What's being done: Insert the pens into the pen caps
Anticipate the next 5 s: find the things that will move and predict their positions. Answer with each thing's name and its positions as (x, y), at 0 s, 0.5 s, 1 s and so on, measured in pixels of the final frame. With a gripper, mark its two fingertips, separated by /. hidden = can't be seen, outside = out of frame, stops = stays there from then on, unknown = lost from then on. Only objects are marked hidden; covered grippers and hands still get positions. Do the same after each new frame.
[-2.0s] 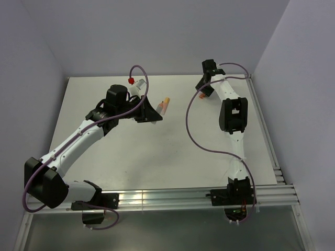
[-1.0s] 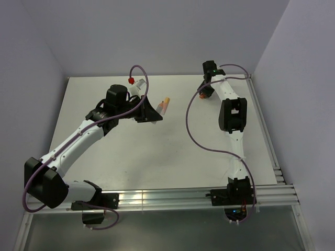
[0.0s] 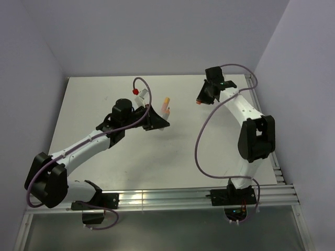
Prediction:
grey highlighter pen with orange tip: (165, 119) (175, 114) (178, 111) (179, 110) (179, 109) (178, 109) (178, 108) (177, 105) (174, 98) (171, 95) (169, 95)
orange pen cap: (199, 102) (189, 94) (184, 95) (180, 96) (179, 95) (179, 95) (178, 96) (177, 93) (175, 85) (171, 81) (168, 81)
robot's left gripper: (168, 124)/(169, 124) (178, 118)/(180, 118) (182, 115)/(183, 115) (183, 114)/(184, 114) (182, 113)/(183, 113) (182, 113)/(183, 113) (182, 112)/(183, 112) (181, 109)/(182, 109) (179, 102)/(180, 102) (176, 98)/(177, 99) (173, 98)/(175, 99)
robot's right gripper: (199, 100)/(201, 101) (189, 91)/(191, 92) (182, 92)/(184, 93) (179, 93)/(181, 94) (179, 92)/(181, 93) (179, 92)/(181, 93) (177, 94)/(180, 95) (176, 94)/(179, 95) (173, 87)/(176, 87) (169, 85)/(172, 84) (166, 86)/(169, 85)

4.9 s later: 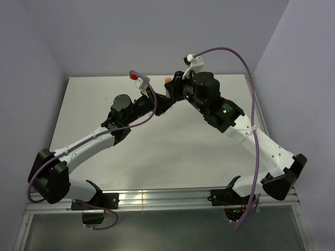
grey highlighter pen with orange tip: (170, 95) (169, 96) (168, 97) (167, 99) (165, 96) (164, 93) (171, 96) (177, 104) (178, 112) (178, 109) (181, 110)
orange pen cap: (168, 81) (167, 82) (166, 85) (165, 86) (164, 84) (163, 81) hidden hidden (180, 104) (181, 102) (184, 103)
robot's left gripper: (174, 98)/(175, 98) (172, 98)/(174, 99) (172, 101)/(173, 102) (171, 102)/(172, 102) (169, 102)/(170, 103) (169, 100)/(170, 101) (161, 90)/(165, 93) (142, 92)/(148, 95) (137, 98)/(145, 101) (138, 99)/(146, 102) (140, 99)/(147, 102)
robot's right gripper: (166, 85)/(169, 85) (164, 87)/(167, 86) (164, 90)/(167, 89) (163, 91)/(166, 90) (161, 92)/(164, 91) (161, 88)/(164, 87) (164, 82)/(168, 82) (178, 93)/(181, 94) (180, 103)/(183, 104) (180, 100)/(182, 101) (178, 99)/(188, 102)

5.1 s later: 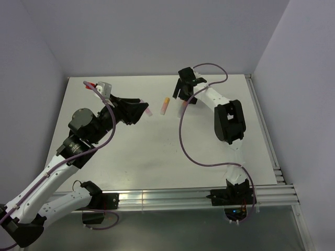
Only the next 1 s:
robot's left gripper: (140, 99)/(147, 102) (134, 95)/(143, 98) (134, 94)/(144, 96)
robot's right gripper: (177, 98)/(189, 102) (189, 75)/(206, 80) (200, 86)/(219, 89)

